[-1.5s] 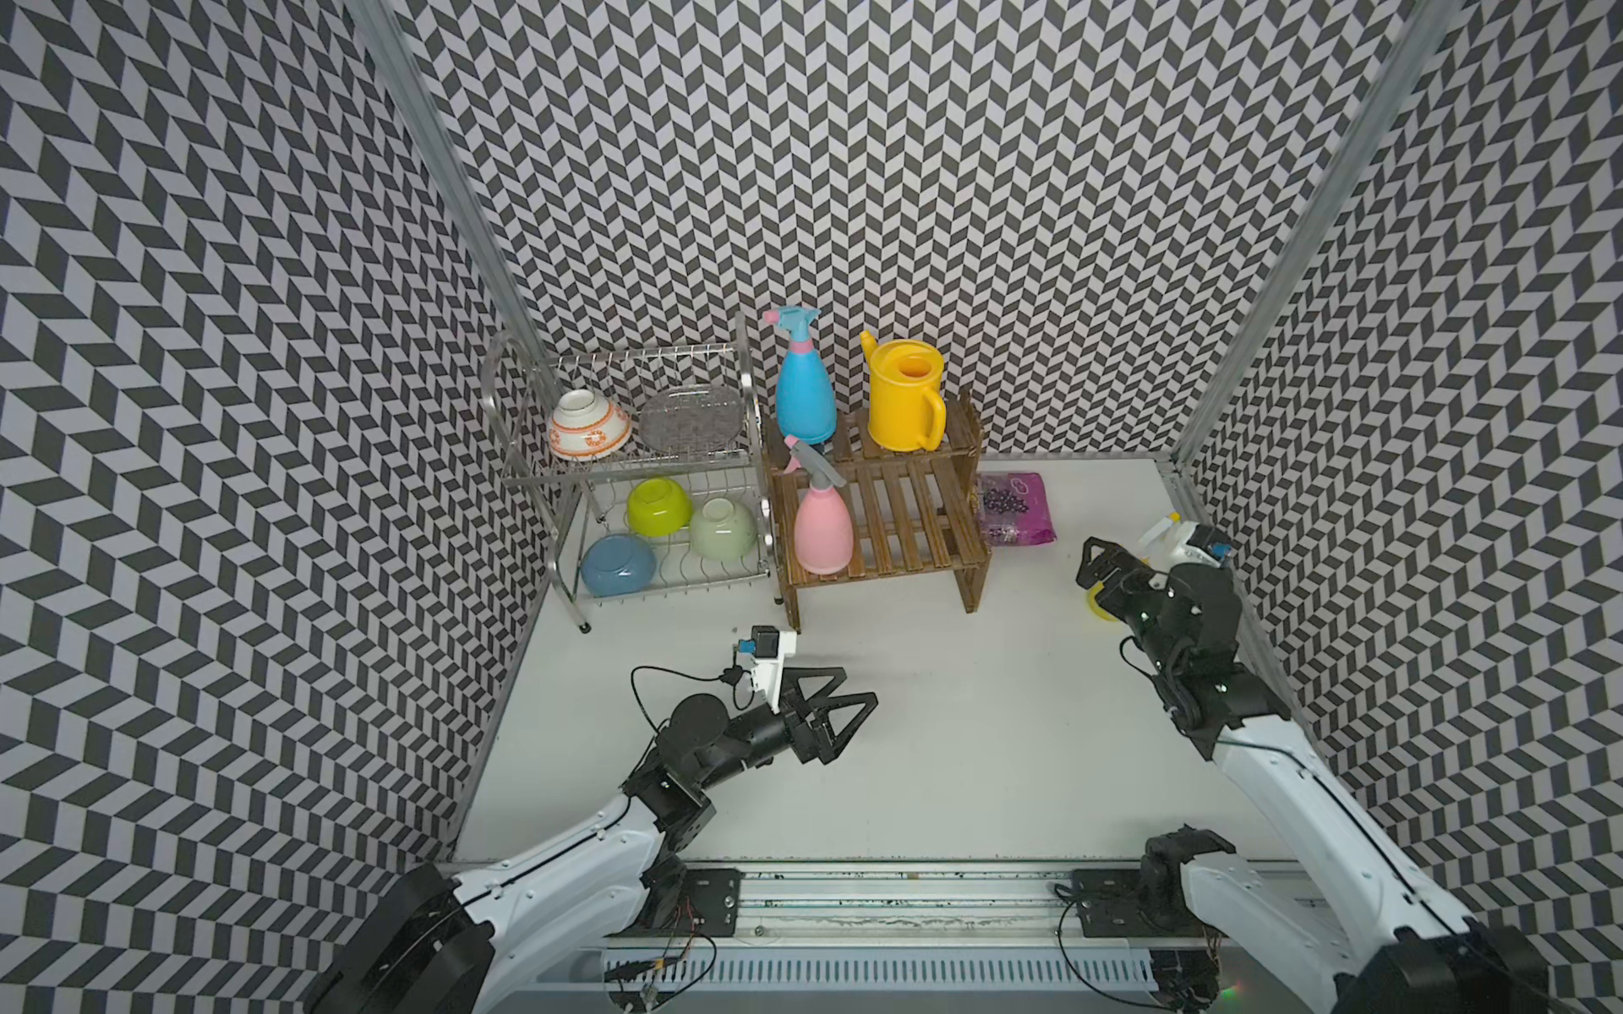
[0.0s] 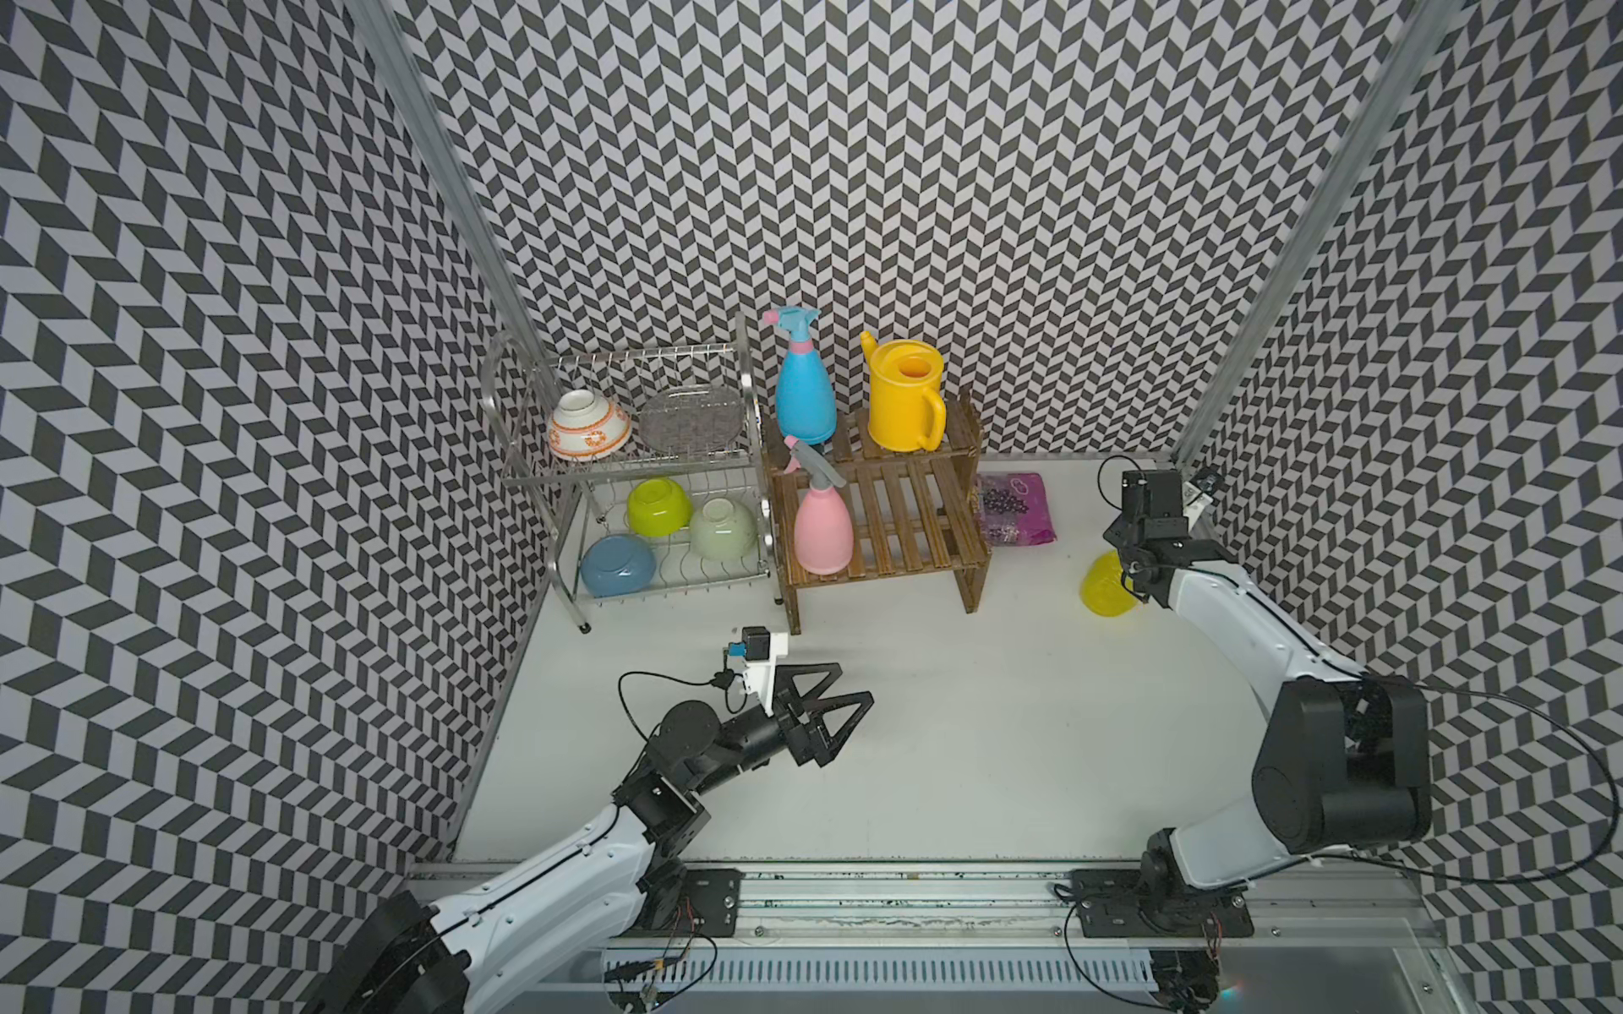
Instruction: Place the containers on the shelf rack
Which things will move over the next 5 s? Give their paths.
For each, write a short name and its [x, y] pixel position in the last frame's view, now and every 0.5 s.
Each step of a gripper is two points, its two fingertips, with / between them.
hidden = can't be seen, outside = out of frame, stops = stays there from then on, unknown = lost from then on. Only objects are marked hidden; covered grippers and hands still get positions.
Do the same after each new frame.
yellow spray bottle: [1118, 575] [1079, 602] [1041, 628] [995, 660] [921, 715] [900, 743] [888, 763] stops
robot's left gripper: [841, 667]/[870, 697] [838, 667]/[868, 696] [836, 664]/[866, 694] [857, 681]/[884, 719] [878, 687]/[899, 729] [889, 694]/[899, 725] [908, 710]/[910, 723] [907, 715]/[909, 721] [894, 712]/[895, 720] stops
robot's right gripper: [1151, 526]/[1160, 533] [1152, 541]/[1160, 547] [1108, 559]/[1116, 562] [1037, 614]/[1043, 612] [949, 668]/[951, 661] [933, 697]/[932, 688] [922, 717]/[921, 707] [925, 724]/[921, 700] [928, 747]/[915, 696] [905, 752]/[895, 701] [898, 750]/[890, 705]

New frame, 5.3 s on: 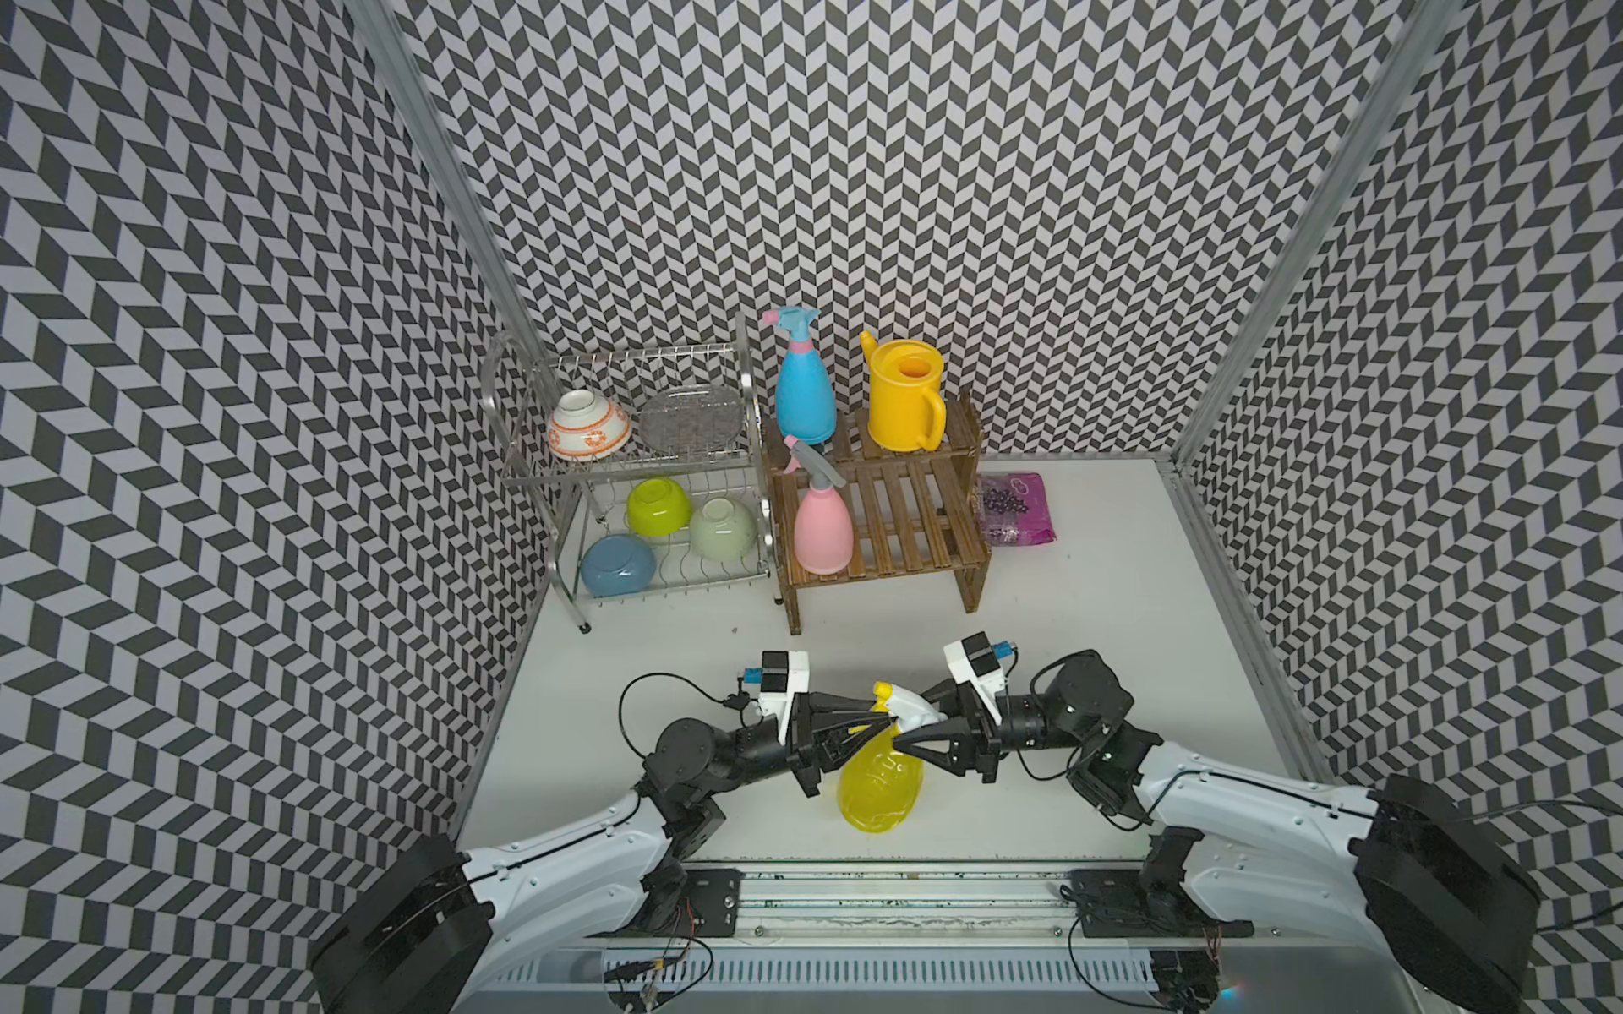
yellow spray bottle: [885, 768] [895, 750] [927, 675] [926, 574] [900, 517] stops
robot's left gripper: [887, 711]/[888, 719] [837, 673]/[853, 729] [792, 650]/[831, 685] [810, 665]/[845, 697] stops
robot's right gripper: [894, 741]/[890, 716] [900, 731]/[898, 709] [955, 668]/[963, 649] [936, 528]/[953, 515] [898, 485]/[916, 474] [897, 473]/[914, 463] [891, 479]/[907, 469] [884, 483]/[910, 466] [887, 489]/[927, 464] [926, 505]/[971, 477] [988, 564]/[1037, 533]

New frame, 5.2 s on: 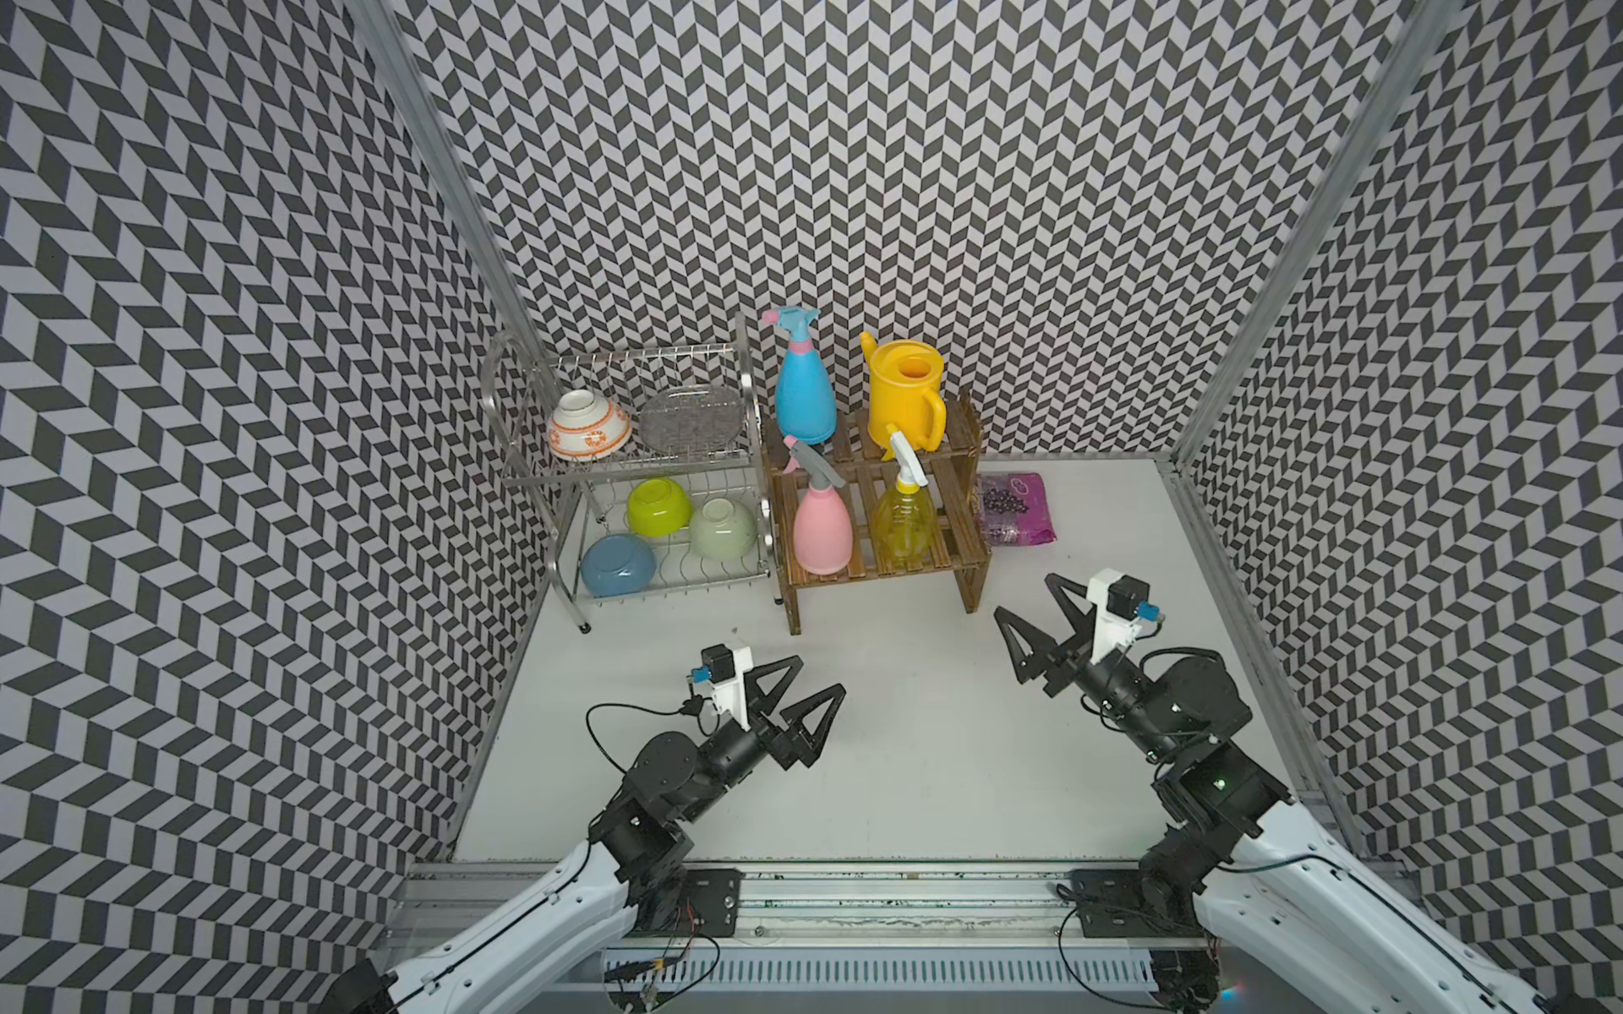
robot's left gripper: [800, 659]/[841, 687] [758, 633]/[819, 642] [681, 600]/[754, 592] [634, 611]/[704, 604] [648, 587]/[713, 584] stops
robot's right gripper: [998, 608]/[1046, 579] [1010, 618]/[1055, 598] [1026, 614]/[1072, 603] [1035, 612]/[1081, 603] [1036, 612]/[1082, 603] [1040, 609]/[1089, 602] [1060, 594]/[1126, 599] [1089, 603]/[1157, 615] [1065, 583]/[1131, 584] [1068, 598]/[1134, 598] [1073, 597]/[1141, 597]

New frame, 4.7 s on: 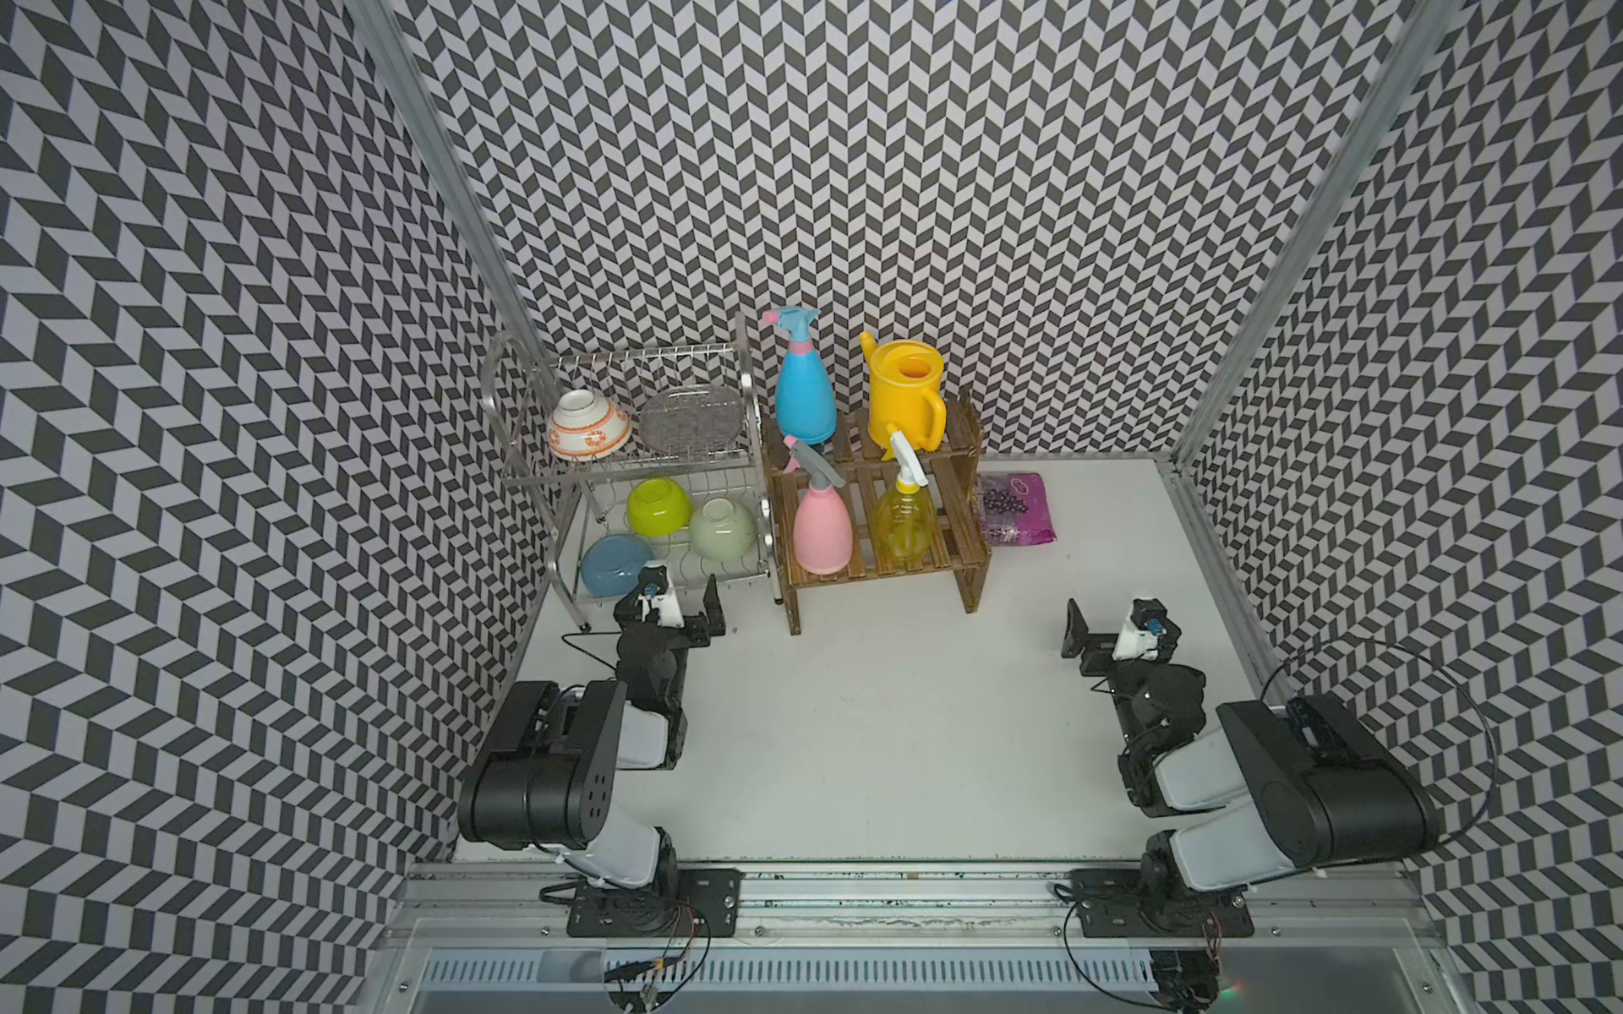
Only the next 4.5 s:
robot's right gripper: [1072, 601]/[1139, 601] [1074, 597]/[1142, 597] [1082, 601]/[1151, 603] [1083, 600]/[1152, 603] [1089, 582]/[1157, 591] [1086, 567]/[1153, 578] [1089, 603]/[1157, 613] [1094, 594]/[1163, 604] [1092, 563]/[1159, 576] [1089, 569]/[1156, 582]

